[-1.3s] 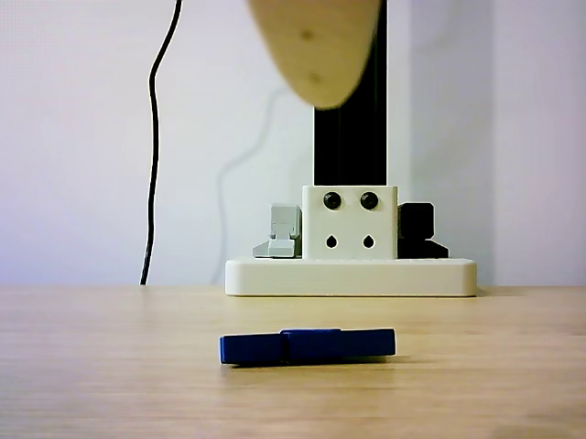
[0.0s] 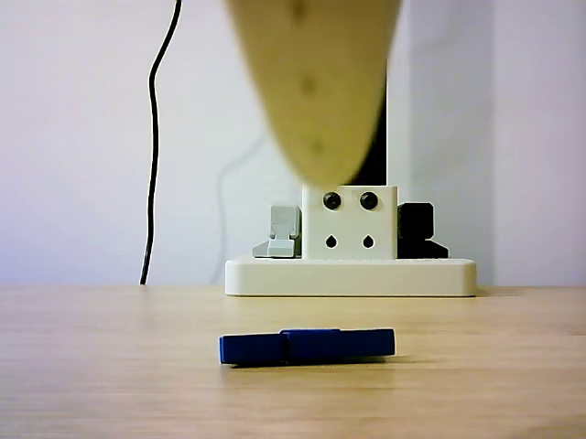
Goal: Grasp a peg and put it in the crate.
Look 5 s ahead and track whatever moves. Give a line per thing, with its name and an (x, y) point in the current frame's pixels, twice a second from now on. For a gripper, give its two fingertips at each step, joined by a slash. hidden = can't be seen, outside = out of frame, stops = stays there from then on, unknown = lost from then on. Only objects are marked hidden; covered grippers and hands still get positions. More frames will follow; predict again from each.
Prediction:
blue clothes peg: (307, 347) (302, 345) (305, 343) (401, 343) (411, 345) (378, 345) (364, 345) (369, 281) (341, 43) (339, 0) (341, 68)
white robot gripper: (329, 188)/(324, 177) (351, 238)/(336, 226) (346, 179)/(325, 165) (341, 316)/(318, 293) (340, 362)/(320, 335) (337, 370)/(319, 341) (336, 370)/(320, 345) (348, 316)/(323, 293) (371, 74)/(317, 53) outside outside

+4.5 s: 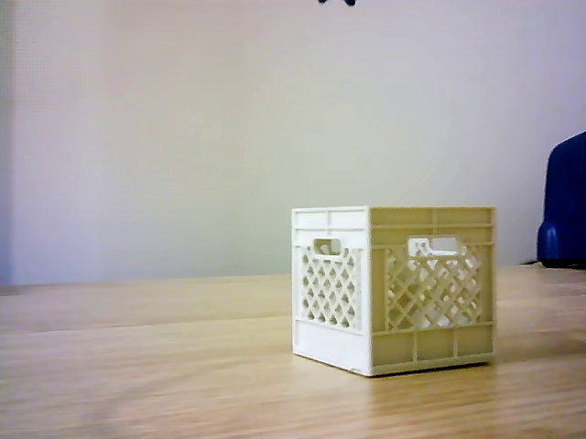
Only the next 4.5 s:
blue clothes peg: (339, 0) (341, 68) (342, 123) (342, 123) (343, 153) (345, 270) (345, 270) (520, 272) hidden hidden
white robot gripper: outside outside (368, 161)/(314, 154) (367, 160)/(314, 153) (366, 160)/(304, 152) (365, 160)/(277, 150) (365, 155)/(337, 149) (359, 59)/(339, 37) outside outside

